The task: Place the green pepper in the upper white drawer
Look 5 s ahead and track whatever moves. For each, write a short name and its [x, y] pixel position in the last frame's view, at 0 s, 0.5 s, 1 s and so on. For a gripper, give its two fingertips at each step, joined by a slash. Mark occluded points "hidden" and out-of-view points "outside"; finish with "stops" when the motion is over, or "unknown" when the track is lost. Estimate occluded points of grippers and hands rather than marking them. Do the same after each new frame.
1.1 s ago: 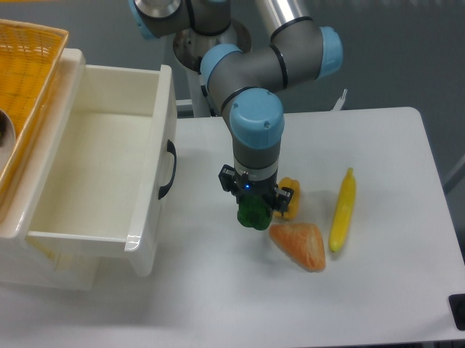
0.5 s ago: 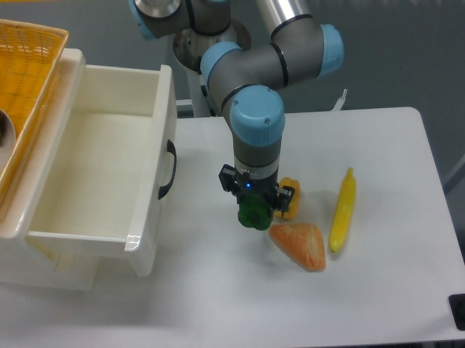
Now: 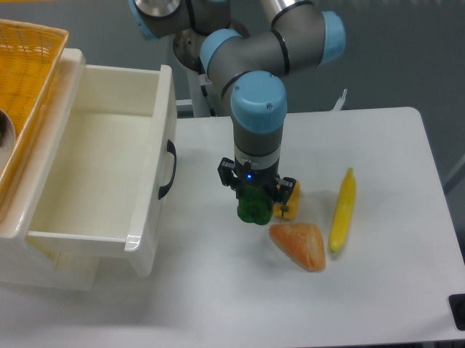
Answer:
green pepper: [255, 206] [245, 199] [233, 182] [212, 159] [189, 134] [167, 116] [146, 118] [130, 123] [122, 129] [122, 171] [125, 219]
gripper: [264, 204]/[248, 198] [255, 197]/[239, 193] [239, 183]/[221, 181] [227, 153]/[207, 152] [207, 117]/[187, 116] [173, 114]/[152, 111] [152, 118]/[132, 114] [141, 123]/[120, 117] [133, 130]/[106, 123] [142, 134]/[94, 119] [146, 138]/[97, 124]

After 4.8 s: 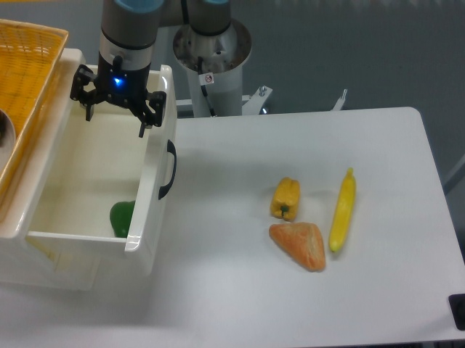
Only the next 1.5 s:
gripper: [139, 133]/[90, 117] [168, 142]/[118, 127] [189, 143]/[142, 128] [208, 141]/[162, 130]

